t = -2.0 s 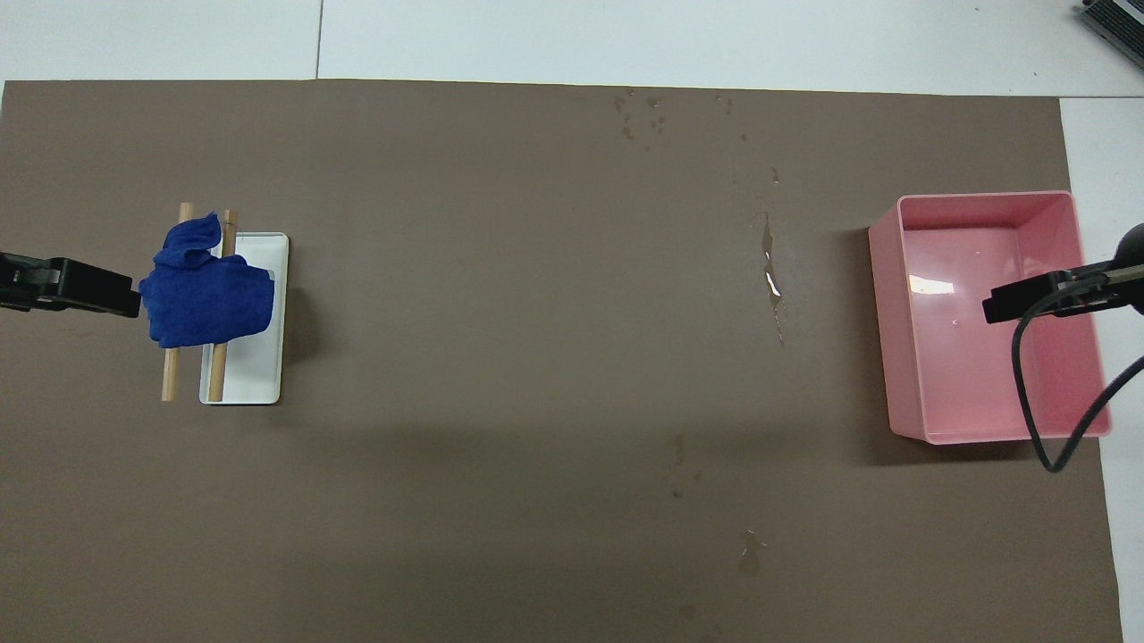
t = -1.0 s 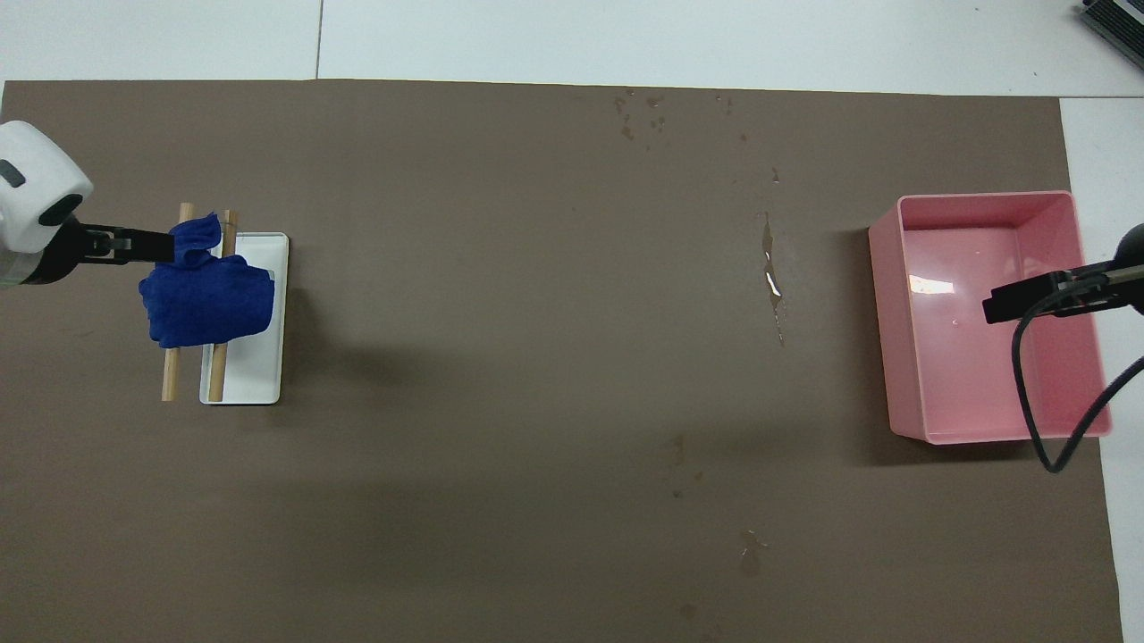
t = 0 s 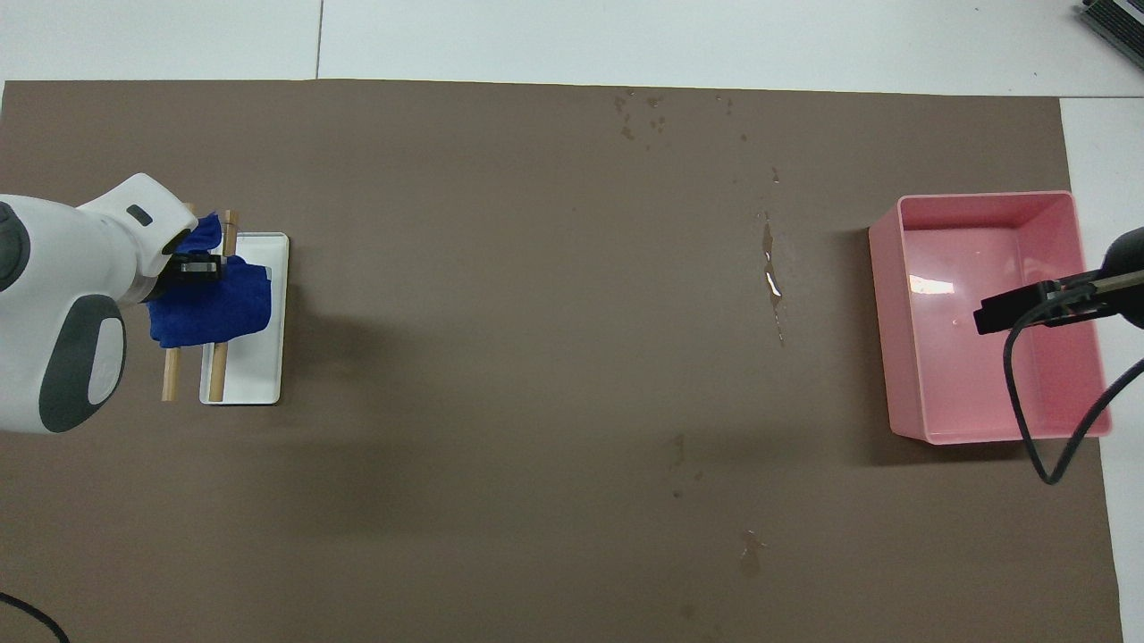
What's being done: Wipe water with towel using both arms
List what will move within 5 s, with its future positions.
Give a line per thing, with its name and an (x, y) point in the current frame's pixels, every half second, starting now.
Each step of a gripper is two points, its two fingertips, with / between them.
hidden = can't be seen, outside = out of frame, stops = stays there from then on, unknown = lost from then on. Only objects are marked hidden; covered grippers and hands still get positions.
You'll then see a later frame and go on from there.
blue towel: (206, 291) (200, 288) (186, 286) (310, 283) (439, 282) (555, 290) (627, 290) (643, 287) (648, 287) (652, 296) (659, 319)
robot's left gripper: (208, 269)/(154, 270) (186, 266)/(160, 265) (166, 261)/(151, 263) (256, 255)/(247, 266) (415, 268)/(411, 284) (520, 277)/(518, 294) (593, 273)/(593, 290) (608, 254)/(610, 272) (623, 250)/(625, 269) (627, 254)/(630, 278) (571, 196)/(579, 291)
robot's right gripper: (1076, 307)/(983, 321) (1060, 311)/(966, 324) (1036, 323)/(944, 315) (997, 326)/(909, 305) (907, 316)/(835, 266) (768, 303)/(727, 221) (656, 289)/(647, 194) (648, 306)/(637, 214) (642, 277)/(636, 241) (646, 275)/(642, 260) (656, 309)/(648, 297)

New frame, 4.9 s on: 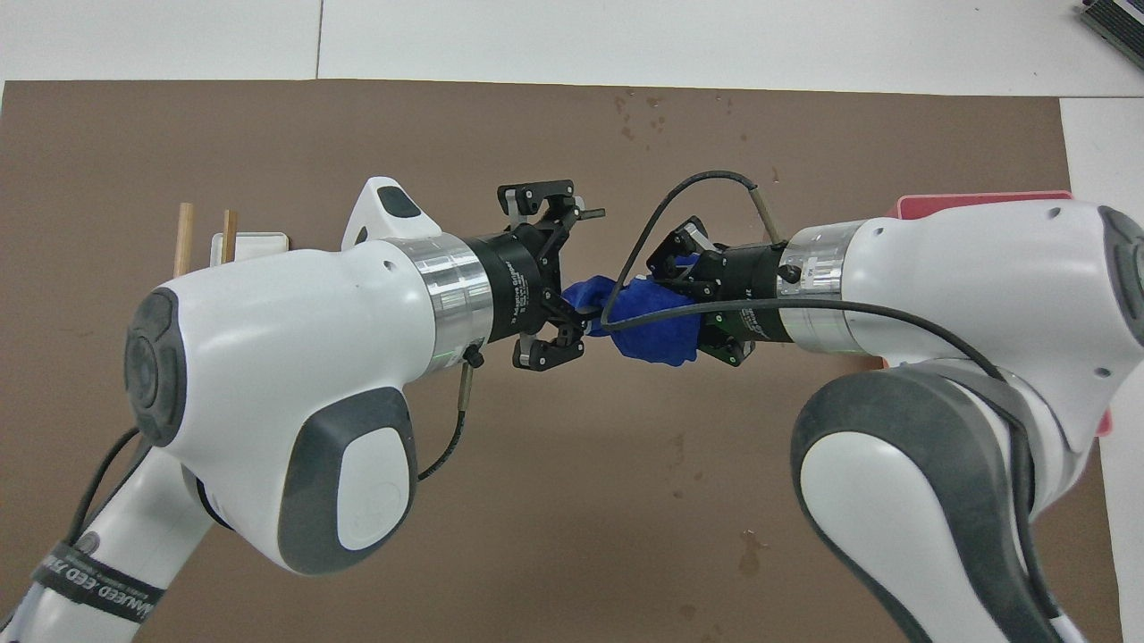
blue towel: (647, 318) (755, 325) (831, 317) (818, 304) (789, 293) (783, 263) (792, 223) (794, 204) (783, 200) (773, 223) (770, 285)
robot's left gripper: (586, 207)/(593, 295) (385, 115)/(404, 211) (306, 125)/(281, 207) (246, 223)/(159, 249) (181, 287)/(84, 293) (177, 292)/(79, 298) (178, 298)/(83, 300) (146, 308)/(45, 305) (142, 322)/(41, 318) stops
robot's right gripper: (649, 304)/(642, 291) (750, 315)/(739, 308) (833, 305)/(820, 307) (807, 301)/(796, 305) (777, 286)/(767, 290) (768, 252)/(759, 256) (789, 206)/(781, 210) (785, 187)/(777, 191) (766, 192)/(758, 194) (752, 222)/(744, 222) (749, 277)/(740, 277)

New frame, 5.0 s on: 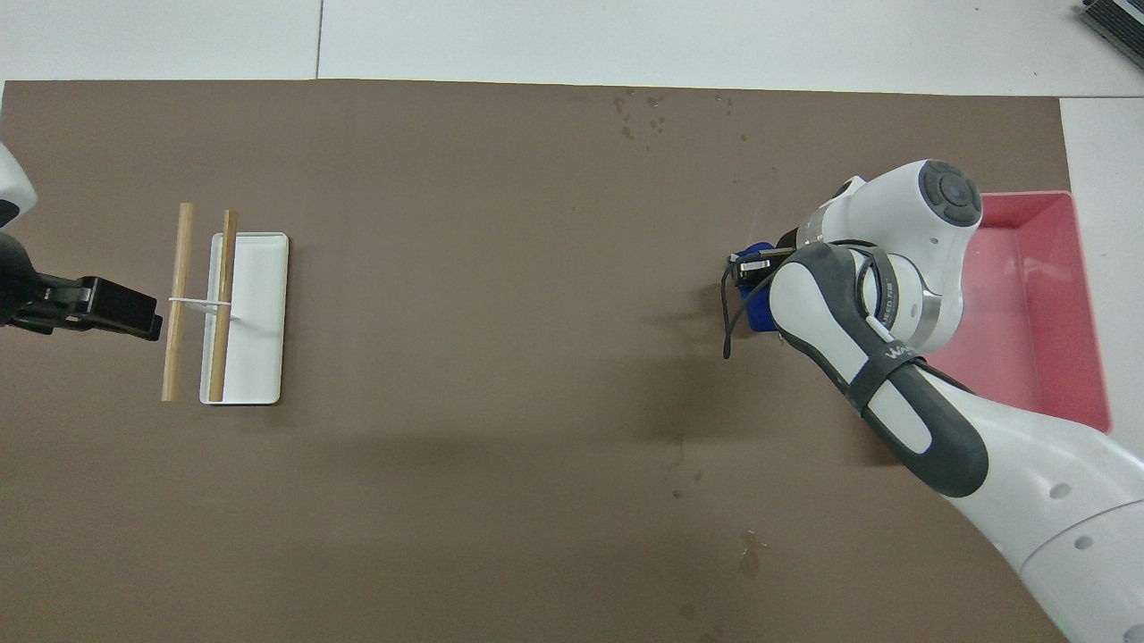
blue towel: (770, 288) (797, 347) (810, 365) (891, 349) (1042, 322) (1050, 296) (1002, 300) (964, 322) stops
robot's right gripper: (749, 280)/(741, 280) (783, 346)/(775, 346) (788, 356)/(779, 356) (866, 336)/(856, 337) (1031, 322)/(1020, 326) (1053, 277)/(1043, 282) (1008, 290)/(1000, 295) (1047, 258)/(986, 292) (1059, 243)/(984, 276) (1041, 264)/(957, 288) (1041, 287)/(958, 310)

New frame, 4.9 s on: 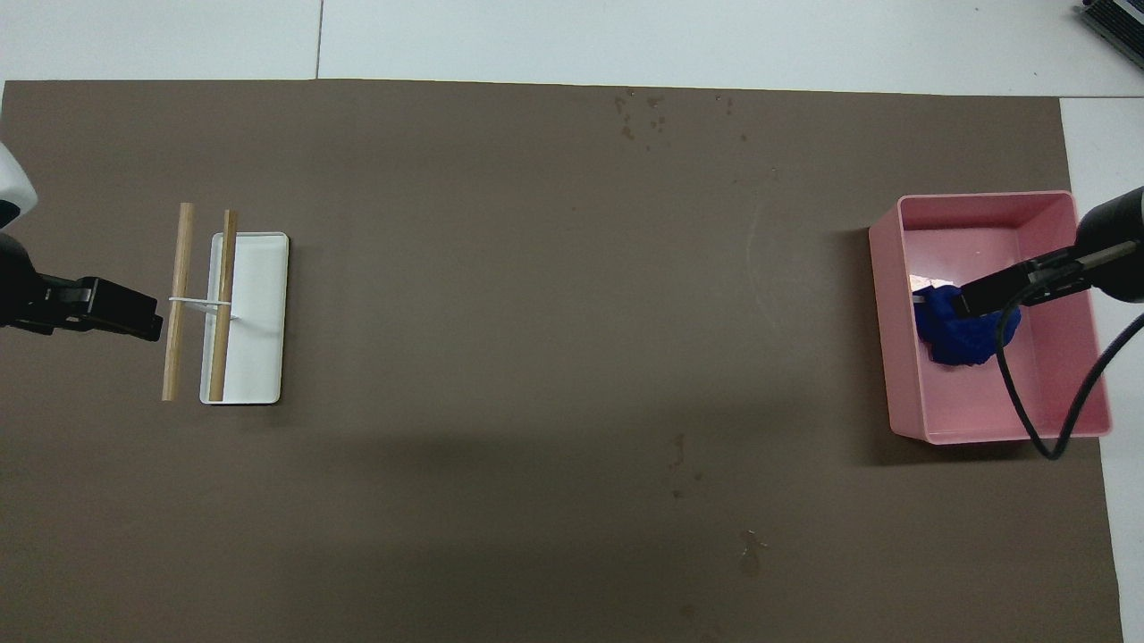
robot's right gripper: (1040, 285)/(958, 307) (1050, 288)/(965, 312) (1050, 297)/(966, 321) (1038, 314)/(952, 338) (1042, 334)/(956, 354) (1040, 310)/(954, 330) (1040, 310)/(953, 330) (1060, 301)/(970, 321) (1070, 293)/(976, 310) stops

